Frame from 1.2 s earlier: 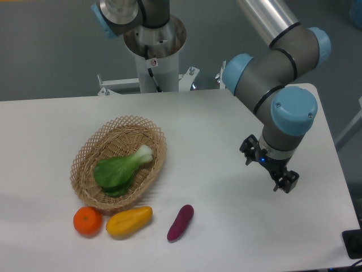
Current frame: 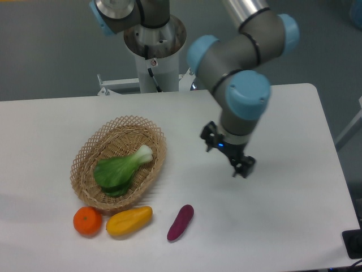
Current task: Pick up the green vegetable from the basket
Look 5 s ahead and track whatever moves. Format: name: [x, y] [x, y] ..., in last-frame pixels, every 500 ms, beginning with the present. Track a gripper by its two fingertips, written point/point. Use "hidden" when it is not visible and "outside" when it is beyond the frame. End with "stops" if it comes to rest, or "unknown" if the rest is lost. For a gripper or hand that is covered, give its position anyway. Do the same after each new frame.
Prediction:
green bok choy: [120, 171] [120, 171] [120, 171] [120, 171] [120, 171] [120, 170] [120, 169] [126, 169] [137, 171] [161, 175] [204, 181]
gripper: [236, 173]/[212, 150] [186, 169]/[166, 144] [154, 164]/[133, 142] [141, 167]/[122, 145] [141, 174]/[121, 152] [139, 176]/[121, 155] [132, 169]/[126, 162] [133, 167]/[128, 161] [148, 170]/[142, 165] [171, 174]/[164, 169] [217, 176]/[209, 171]

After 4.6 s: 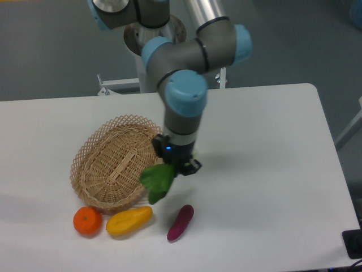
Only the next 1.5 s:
green bok choy: [165, 176] [209, 182] [242, 183] [258, 184]
gripper: [175, 174]/[168, 169] [223, 177]/[215, 172] [256, 179]/[248, 174] [271, 180]/[262, 174]

